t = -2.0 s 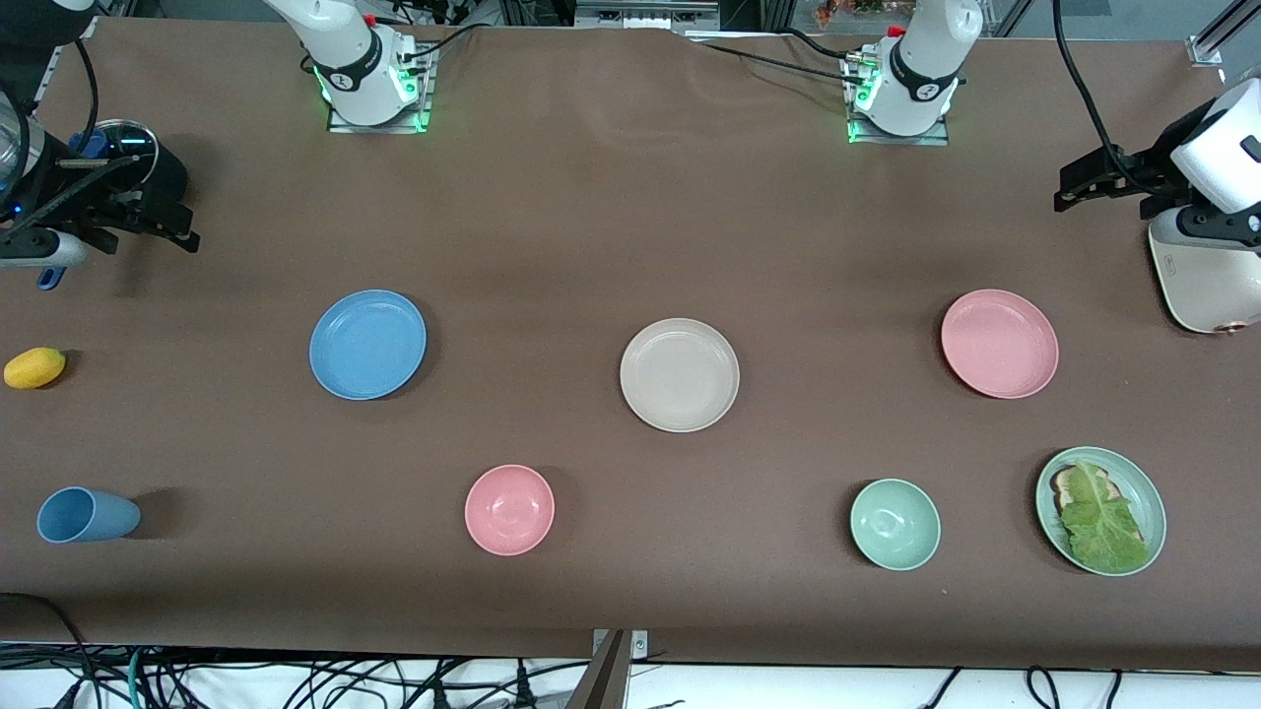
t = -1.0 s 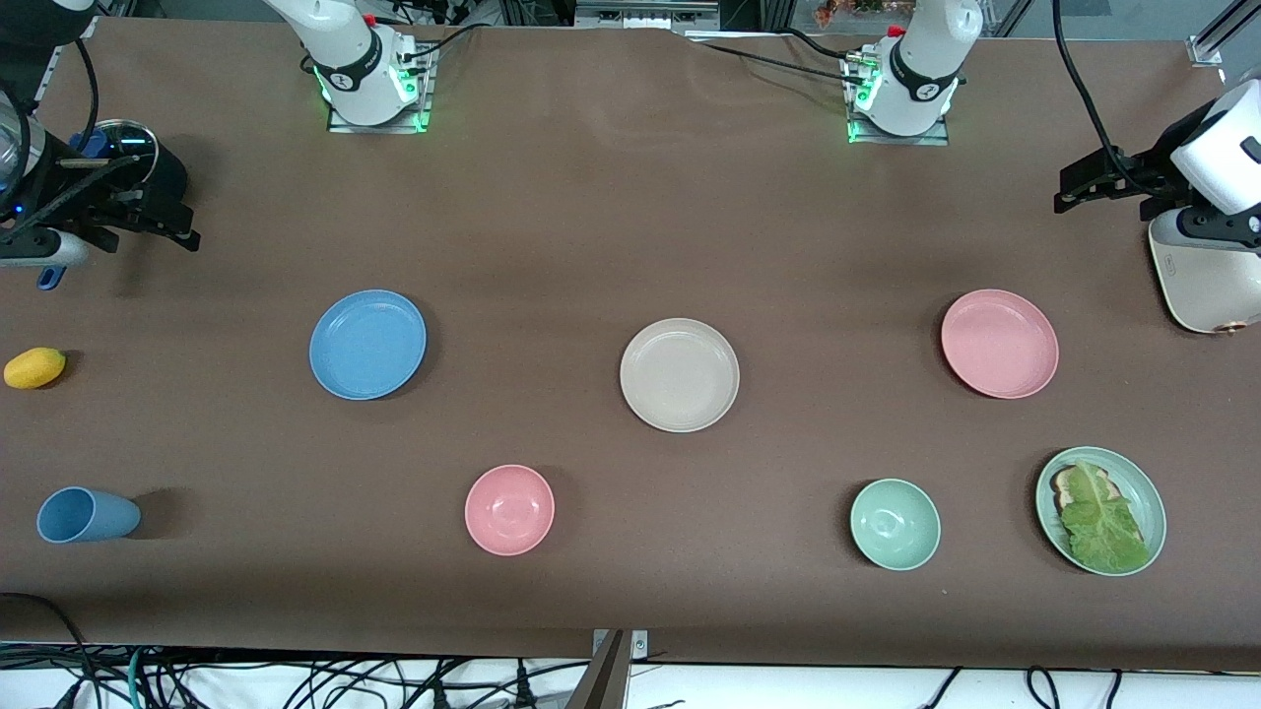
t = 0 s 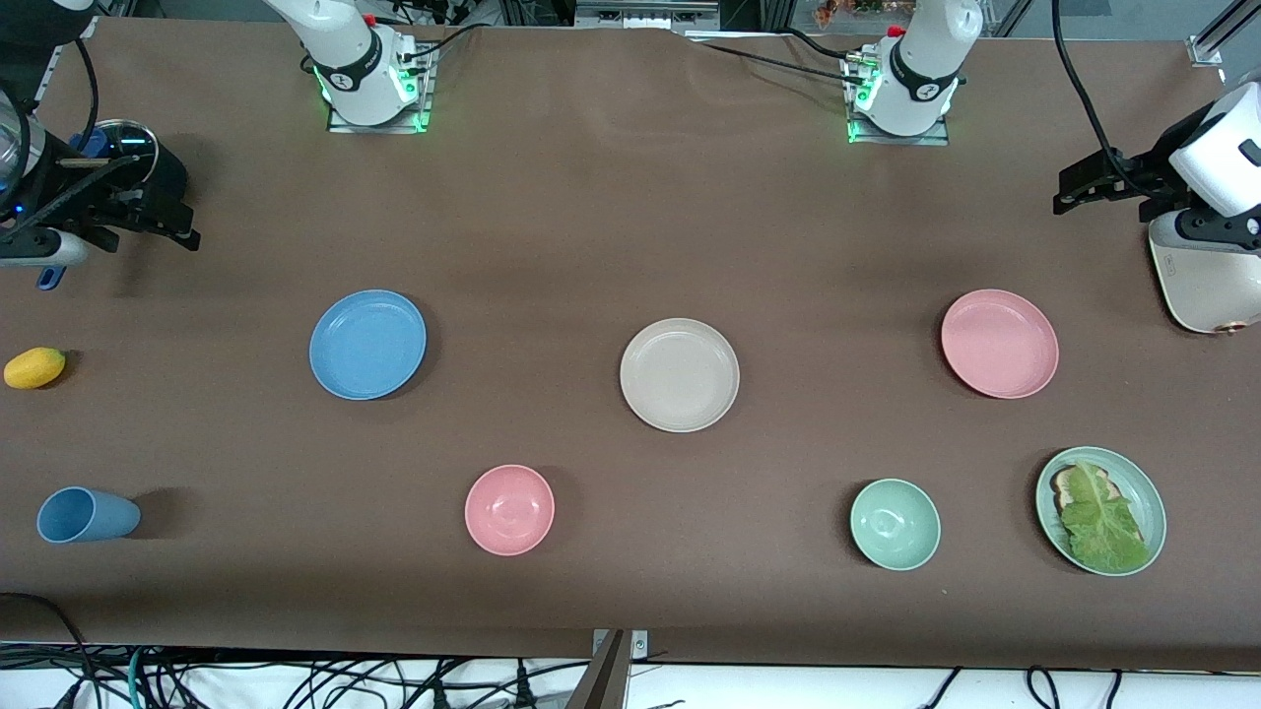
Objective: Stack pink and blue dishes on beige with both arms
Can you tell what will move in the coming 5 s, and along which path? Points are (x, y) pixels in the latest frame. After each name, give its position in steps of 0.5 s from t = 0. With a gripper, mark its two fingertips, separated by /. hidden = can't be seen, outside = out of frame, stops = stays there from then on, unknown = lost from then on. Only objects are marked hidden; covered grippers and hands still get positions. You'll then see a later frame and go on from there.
robot's left gripper: (1058, 206)/(1137, 213) (1056, 208)/(1135, 215) (1043, 231)/(1119, 239) (1008, 298)/(1077, 305) (1015, 337)/(1077, 345) (1059, 343)/(1109, 356) (1082, 347)/(1129, 361) (1081, 334)/(1121, 342) (1058, 330)/(1093, 333) (1048, 333)/(1083, 335) (1036, 340)/(1072, 342)

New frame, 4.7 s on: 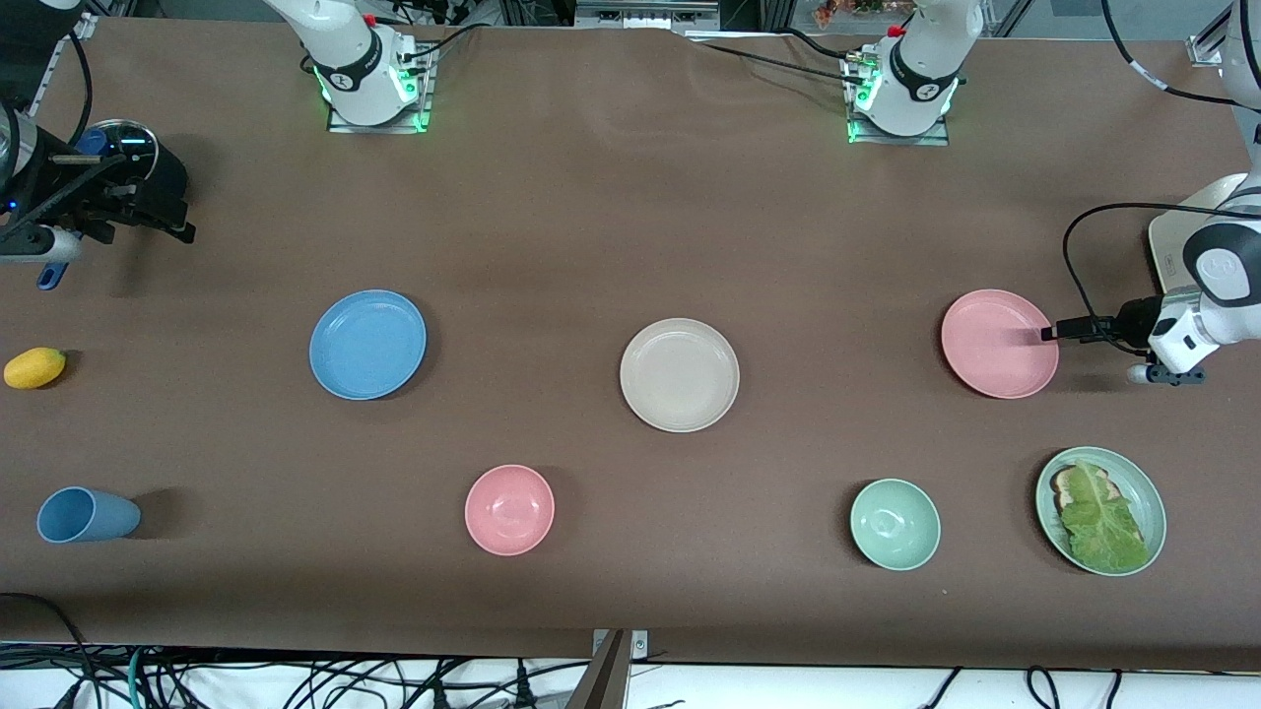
pink plate: (999, 343) (997, 343) (995, 344) (993, 345) (997, 343) (950, 349) (889, 357) (808, 364) (730, 367) (698, 370) (682, 372)
robot's left gripper: (1044, 335)/(1079, 338) (1033, 342)/(1068, 344) (1027, 347)/(1056, 349) (1038, 347)/(1040, 348) (1042, 346)/(1045, 346) (1038, 343)/(1040, 344) (937, 349)/(940, 349) (858, 350)/(861, 349) (781, 347)/(784, 346) (735, 349)/(738, 348) (730, 353)/(733, 352)

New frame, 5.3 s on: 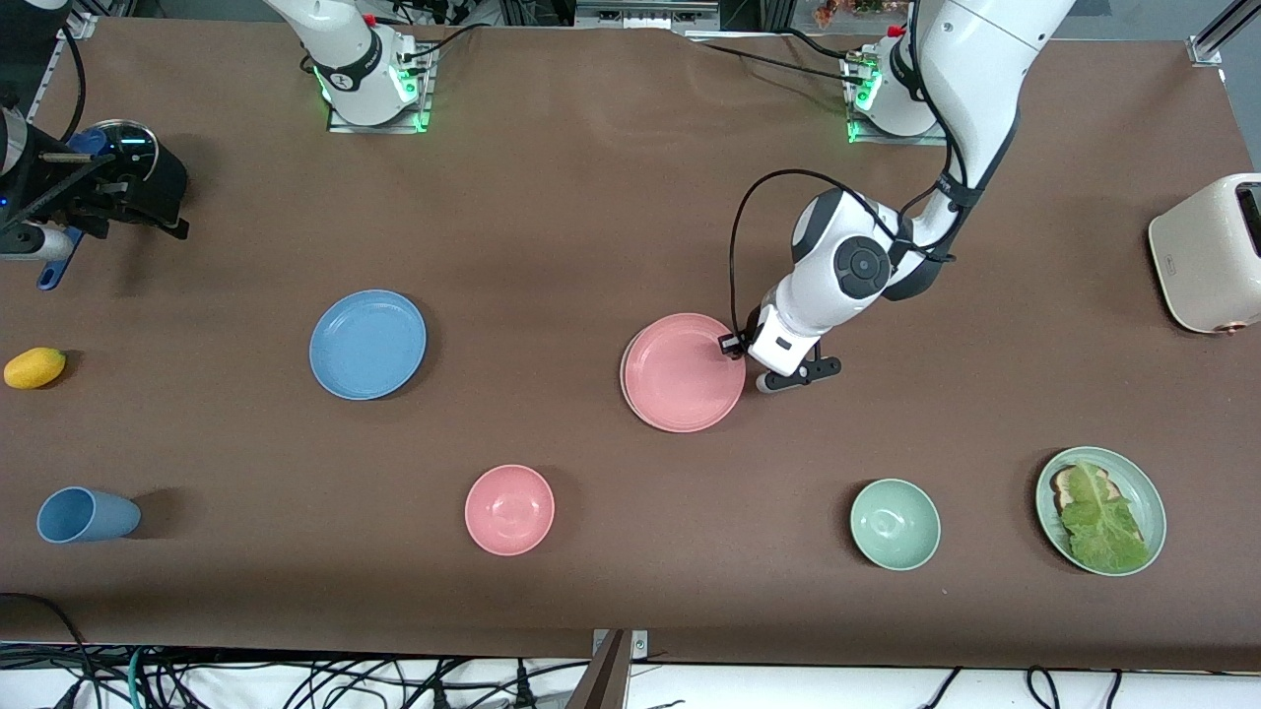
blue plate: (366, 343) (366, 343) (366, 343) (366, 343) (366, 343) (365, 345) (361, 356) (379, 324) (490, 279) (570, 302) (594, 322)
robot's left gripper: (731, 353)/(735, 352) (724, 358)/(748, 352) (738, 358)/(776, 352) (817, 376)/(862, 375) (912, 383)/(959, 390) (988, 363)/(1038, 370) (1038, 307)/(1107, 310) (1067, 245)/(1148, 248) (1057, 202)/(1138, 206) (1055, 194)/(1131, 196) (1062, 195)/(1133, 194)
robot's right gripper: (108, 232)/(182, 233) (110, 227)/(183, 229) (163, 270)/(228, 272) (233, 304)/(283, 310) (283, 328)/(320, 334) (303, 344)/(319, 349) (318, 343)/(319, 343) (316, 319)/(317, 319) (417, 280)/(419, 280) (504, 293)/(506, 293) (528, 309)/(530, 309)

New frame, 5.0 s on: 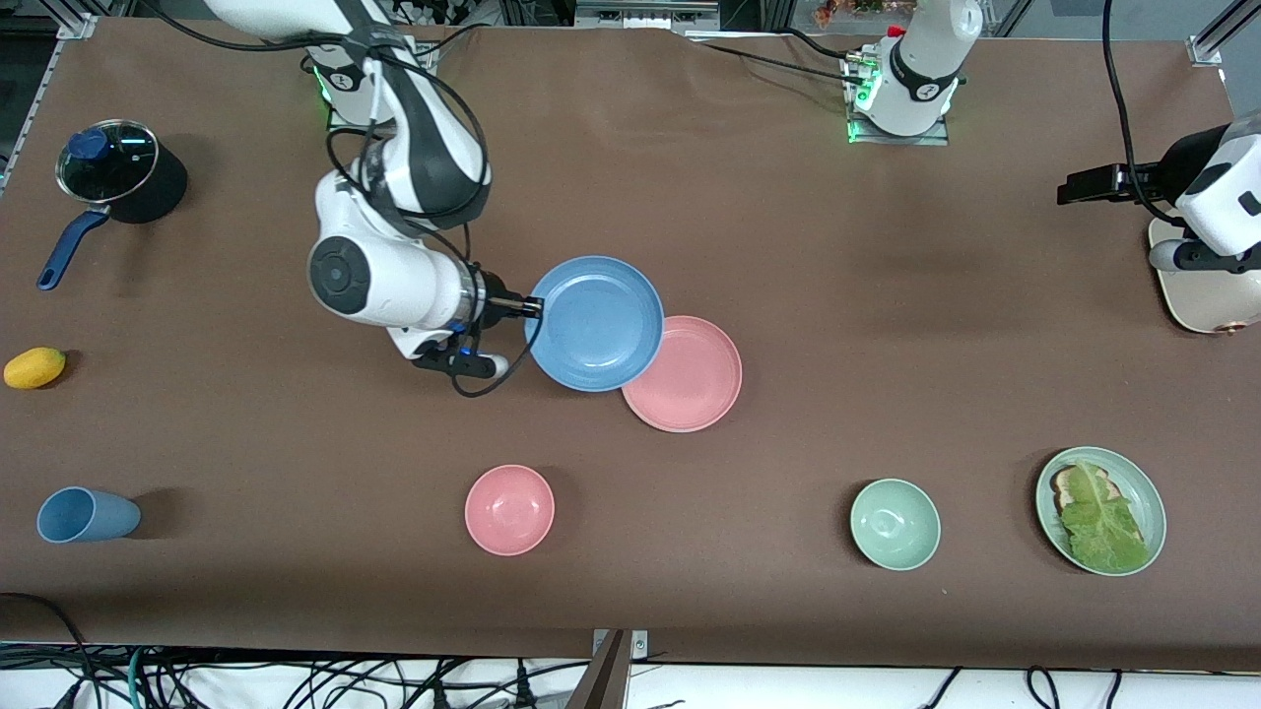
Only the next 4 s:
blue plate: (595, 323) (642, 339) (678, 352) (679, 360) (679, 368) stops
robot's right gripper: (531, 311)/(534, 311) (604, 328)/(606, 328) (624, 333)/(626, 334) (630, 350)/(632, 350) (620, 353)/(645, 358) (542, 347)/(597, 346) (374, 343)/(437, 340) (208, 265)/(283, 268) (108, 212)/(187, 221)

